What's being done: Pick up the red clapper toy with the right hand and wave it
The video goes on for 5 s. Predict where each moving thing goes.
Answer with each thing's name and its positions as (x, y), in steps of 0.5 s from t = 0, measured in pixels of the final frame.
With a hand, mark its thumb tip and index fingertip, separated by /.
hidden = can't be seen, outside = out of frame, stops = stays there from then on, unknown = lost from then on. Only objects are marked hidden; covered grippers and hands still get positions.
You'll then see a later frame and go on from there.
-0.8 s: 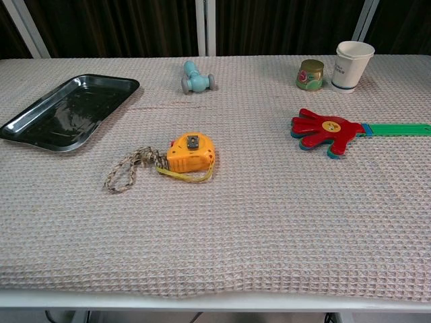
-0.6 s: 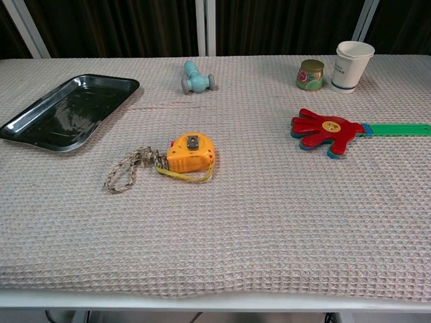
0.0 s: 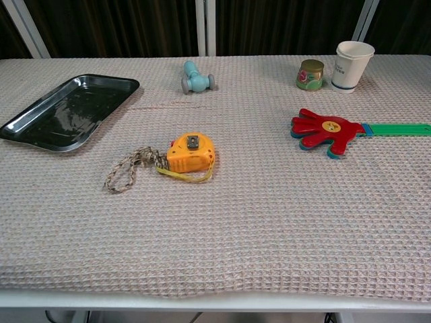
red hand-shaped clapper toy with green handle: (350, 131) (350, 131) (350, 131) (350, 131) (350, 131) (349, 132) (352, 128) (342, 117) (339, 108) (335, 83) (370, 8)
right five-fingered robot hand: outside (430, 118)/(418, 66) (376, 148)/(356, 95) (356, 139)/(339, 110) (356, 140)/(348, 122) (353, 139)/(347, 123) (358, 135)/(352, 120) (349, 122)/(345, 107) (348, 113)/(346, 98) (341, 94)/(343, 77) (361, 24)/(358, 15)

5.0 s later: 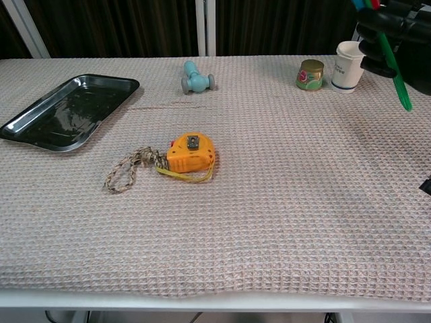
red hand-shaped clapper toy with green handle: (370, 8) (362, 13) (333, 60) (362, 33) (385, 5) (315, 40) (319, 75) (391, 24) (407, 3) (355, 43) (331, 82)
right five-fingered robot hand: (361, 24)/(358, 15) (355, 32)/(348, 23) (339, 68)/(334, 53) (357, 33)/(352, 26) (368, 0)/(360, 0) (323, 55)/(321, 30) (331, 78)/(325, 58) outside (369, 0)/(364, 0) (352, 45)/(346, 32) (340, 90)/(339, 72)

